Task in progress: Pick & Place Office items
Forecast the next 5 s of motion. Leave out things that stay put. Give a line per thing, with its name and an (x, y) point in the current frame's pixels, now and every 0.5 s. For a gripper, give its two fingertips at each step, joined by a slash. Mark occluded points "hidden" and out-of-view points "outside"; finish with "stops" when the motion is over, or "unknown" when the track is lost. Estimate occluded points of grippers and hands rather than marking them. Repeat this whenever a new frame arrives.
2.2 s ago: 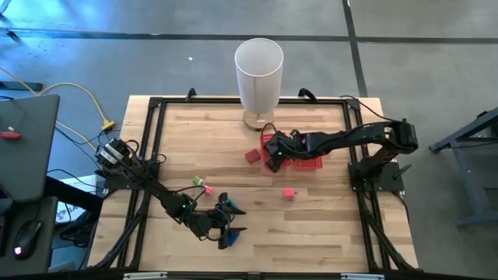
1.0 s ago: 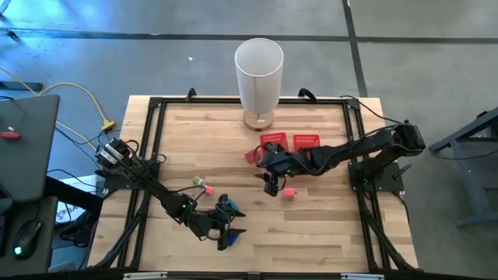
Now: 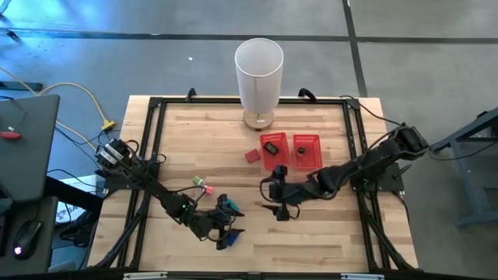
robot's left gripper: (245, 218)/(245, 232) (242, 203)/(245, 216) (246, 200)/(249, 213) (245, 196)/(249, 216) (243, 177)/(250, 195) (243, 169)/(252, 186) (241, 163)/(250, 180) (240, 162)/(249, 178) (240, 162)/(248, 178) (240, 162)/(248, 178) (239, 157)/(249, 172)
robot's right gripper: (261, 204)/(261, 183) (269, 208)/(274, 187) (270, 208)/(275, 186) (271, 208)/(275, 186) (270, 210)/(274, 188) (272, 212)/(275, 190) (272, 203)/(276, 182) (272, 201)/(276, 180) stops

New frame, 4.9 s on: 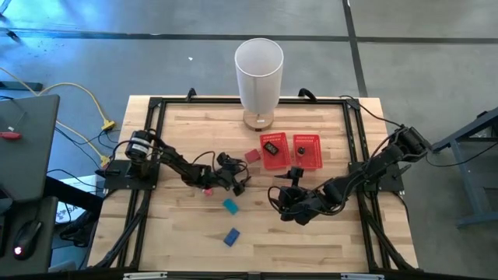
red block: (252, 156) (252, 156) (252, 156) (253, 156) (253, 156) (252, 154) (252, 154) (252, 153) (254, 163) (251, 166) (252, 173)
robot's left gripper: (239, 159)/(249, 174) (237, 152)/(248, 166) (240, 149)/(250, 163) (241, 147)/(251, 162) (243, 146)/(253, 161) (246, 148)/(255, 161) (247, 150)/(254, 159) (248, 154)/(253, 161) (250, 161)/(255, 169) (247, 164)/(252, 173) (247, 172)/(251, 182)

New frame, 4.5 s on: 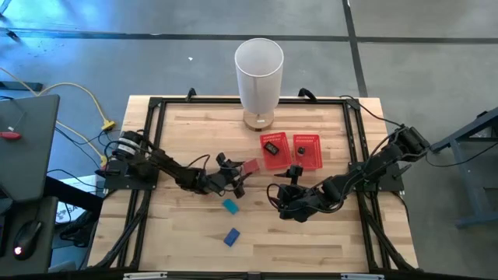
red block: (251, 166) (252, 173) (253, 180) (254, 185) stops
robot's left gripper: (247, 164)/(252, 173) (247, 172)/(251, 182) (249, 177)/(252, 188) (251, 181)/(253, 192) stops
robot's right gripper: (270, 196)/(274, 176) (269, 196)/(274, 176) (263, 193)/(268, 173) (255, 192)/(259, 171) (254, 197)/(256, 176) (252, 199)/(253, 178) (253, 197)/(254, 179) (253, 195)/(254, 180) stops

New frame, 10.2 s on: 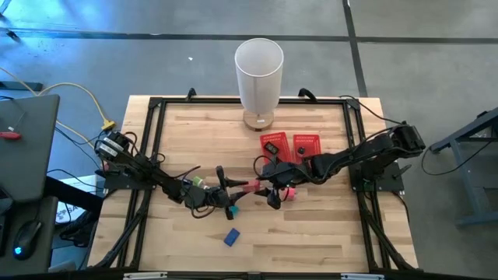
red block: (251, 186) (248, 186) (247, 183) (248, 186) (249, 187) (248, 187) (248, 187) (249, 188) (250, 190) (255, 191) (268, 187)
robot's right gripper: (255, 192)/(256, 180) (258, 184)/(261, 171) (256, 194)/(257, 181) (253, 194)/(253, 180) (251, 198)/(250, 185) (250, 194)/(250, 187) (250, 194)/(250, 188) (250, 194)/(250, 188) (251, 194)/(251, 188) (255, 197)/(255, 191) (271, 191)/(272, 186)

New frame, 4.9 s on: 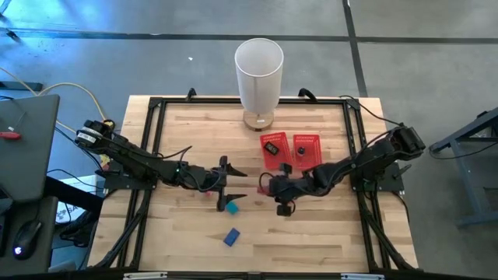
red block: (265, 191) (277, 174) (289, 158) (300, 142) (303, 151) (304, 153) stops
robot's right gripper: (268, 194)/(268, 189) (285, 173)/(287, 167) (313, 154)/(317, 151) (314, 149)/(318, 146) (315, 153)/(319, 149) (312, 152)/(316, 149) (311, 151)/(315, 148) (310, 152)/(314, 149) (306, 152)/(311, 148) (306, 152)/(311, 148) (307, 148)/(312, 144)

